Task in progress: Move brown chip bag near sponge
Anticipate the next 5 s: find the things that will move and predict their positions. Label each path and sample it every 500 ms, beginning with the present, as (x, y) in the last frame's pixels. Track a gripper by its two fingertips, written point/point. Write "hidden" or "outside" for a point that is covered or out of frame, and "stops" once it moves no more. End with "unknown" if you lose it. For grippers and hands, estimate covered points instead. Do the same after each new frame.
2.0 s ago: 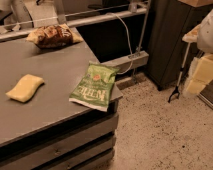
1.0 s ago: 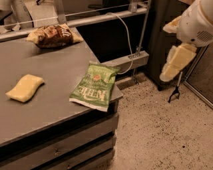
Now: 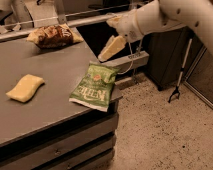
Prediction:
robot gripper: (100, 59)/(107, 22) (98, 59)/(105, 21) (96, 58)/(101, 20) (78, 56)/(79, 15) (59, 51)/(58, 8) (54, 48)/(56, 9) (54, 47)/(61, 14) (55, 48)/(61, 18) (55, 48)/(61, 23) (54, 43)/(57, 28) (56, 40)/(58, 29)

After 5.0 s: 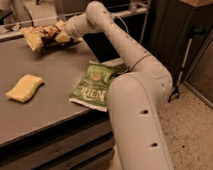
brown chip bag: (50, 36) (46, 35) (40, 35) (36, 37) (32, 45) (29, 57) (27, 60) (27, 59) (27, 58) stops
yellow sponge: (25, 88) (25, 88) (25, 88) (25, 88) (25, 88) (25, 88) (25, 88) (25, 88) (22, 95) (19, 103) (19, 103)
robot gripper: (56, 40)/(58, 29) (53, 37)/(55, 28) (47, 36)/(50, 28) (42, 37)/(46, 28) (36, 45)/(40, 36) (33, 59)/(38, 48) (32, 64)/(37, 53) (30, 69)/(38, 51) (30, 79)/(42, 48) (33, 84)/(48, 45) (40, 80)/(53, 40)

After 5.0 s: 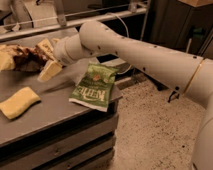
brown chip bag: (28, 57) (28, 57) (28, 57) (28, 57) (28, 57) (28, 57) (28, 56) (25, 57) (19, 60) (14, 64) (15, 69)
robot gripper: (40, 80)/(53, 40) (42, 87)/(54, 46) (43, 90)/(54, 48) (45, 82)/(53, 42) (46, 75)/(52, 38) (39, 67)/(45, 43) (36, 57)/(40, 49) (33, 55)/(37, 48) (24, 55)/(28, 48) (17, 57)/(22, 49) (14, 62)/(20, 52)

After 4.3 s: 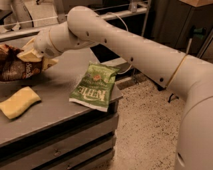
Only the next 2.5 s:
brown chip bag: (14, 62) (14, 68) (15, 73) (16, 79) (16, 80) (16, 80)
robot gripper: (18, 56)/(23, 48) (15, 61)/(21, 51) (13, 66)/(18, 53) (11, 75)/(20, 51) (16, 81)/(31, 43) (23, 81)/(40, 39)

